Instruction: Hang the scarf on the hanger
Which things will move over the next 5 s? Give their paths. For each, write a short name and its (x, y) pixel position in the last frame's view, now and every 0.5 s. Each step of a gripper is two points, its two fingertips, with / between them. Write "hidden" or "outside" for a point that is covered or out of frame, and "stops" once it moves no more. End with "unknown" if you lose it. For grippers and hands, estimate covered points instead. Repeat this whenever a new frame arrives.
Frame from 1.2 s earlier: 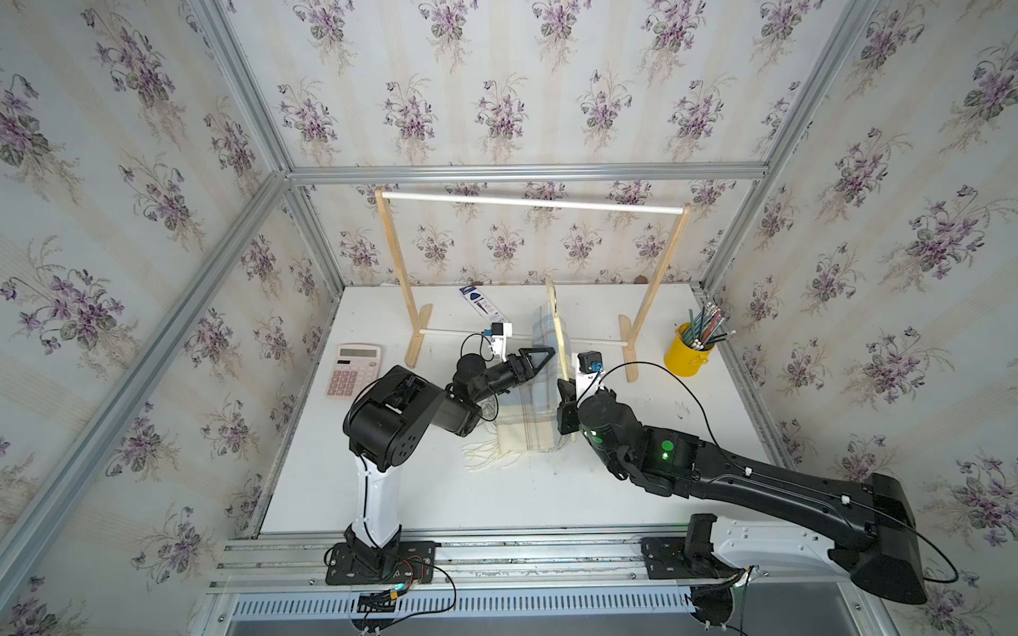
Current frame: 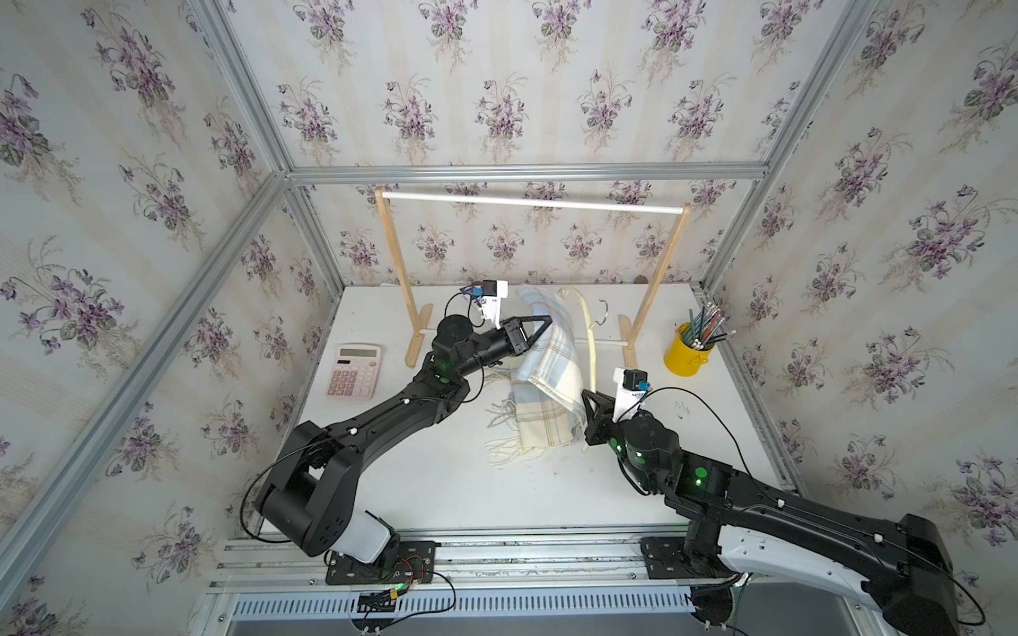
plaid scarf: (539, 374) (539, 371) (539, 368) (540, 364) (545, 361) (541, 359) (537, 356) (541, 354) (547, 352) (549, 349) (550, 343)
light wooden hanger: (584, 363) (585, 367) (585, 371) (591, 368) (598, 353) (595, 353) (598, 357) (605, 347) (606, 331) (590, 320) (571, 313)
robot's left gripper: (550, 320)/(551, 319) (543, 317)/(545, 317) (540, 310)/(542, 310) (534, 314)/(536, 314) (521, 338)/(523, 339) (509, 314)/(511, 314) (505, 302)/(507, 303) (491, 331)/(493, 331) (480, 349)/(482, 349) (501, 363)/(502, 363) (518, 367)/(520, 367)
robot's right gripper: (584, 392)/(589, 391) (586, 396)/(590, 395) (582, 402)/(586, 402) (589, 398)/(593, 397) (598, 378)/(602, 377) (595, 375)/(600, 375) (595, 388)/(599, 387) (612, 370)/(617, 369) (618, 360)/(624, 359) (597, 347)/(603, 345) (580, 342)/(585, 340)

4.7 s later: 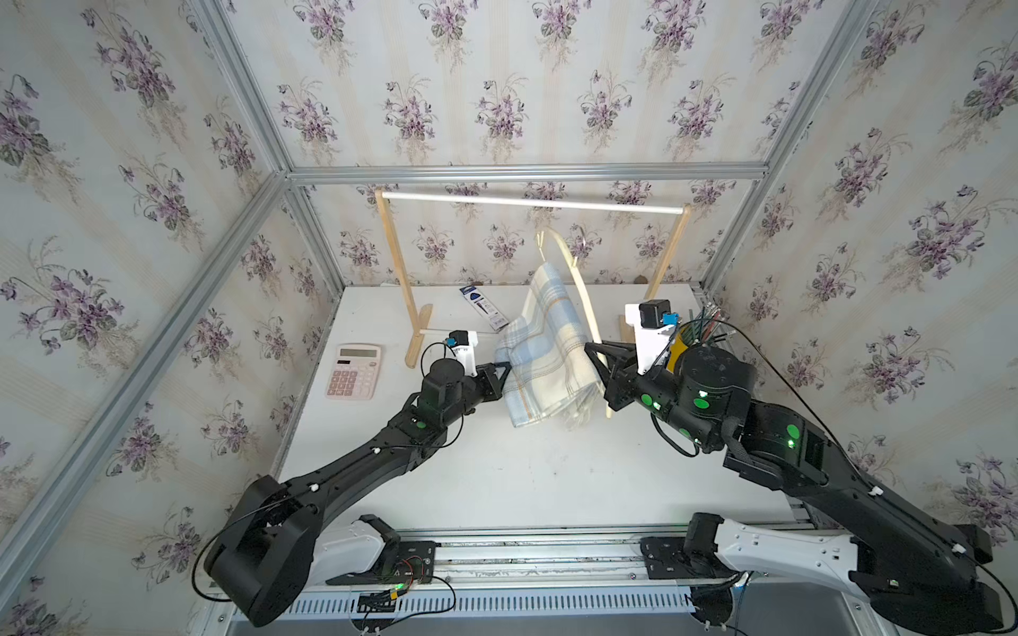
plaid scarf: (549, 348) (550, 340) (549, 339) (553, 333) (557, 328) (557, 324) (557, 316) (554, 307) (552, 300) stops
light wooden hanger: (579, 316) (566, 310) (566, 307) (570, 302) (571, 299) (568, 290) (567, 279) (567, 271) stops
robot's left gripper: (509, 366)/(510, 366) (525, 371)/(527, 371) (523, 373)/(542, 369) (508, 400)/(534, 396) (447, 367)/(486, 362) (415, 340)/(462, 343) (413, 334)/(460, 339) (416, 333)/(463, 340) (415, 335)/(462, 340) (381, 350)/(429, 352) (358, 390)/(399, 384)
robot's right gripper: (587, 345)/(592, 343) (576, 340)/(581, 337) (574, 338)/(580, 335) (578, 332)/(584, 330) (571, 327)/(577, 325) (563, 299)/(569, 298) (559, 274)/(564, 274) (558, 275)/(562, 276) (550, 290)/(586, 293) (602, 360)/(643, 357) (651, 387)/(695, 394)

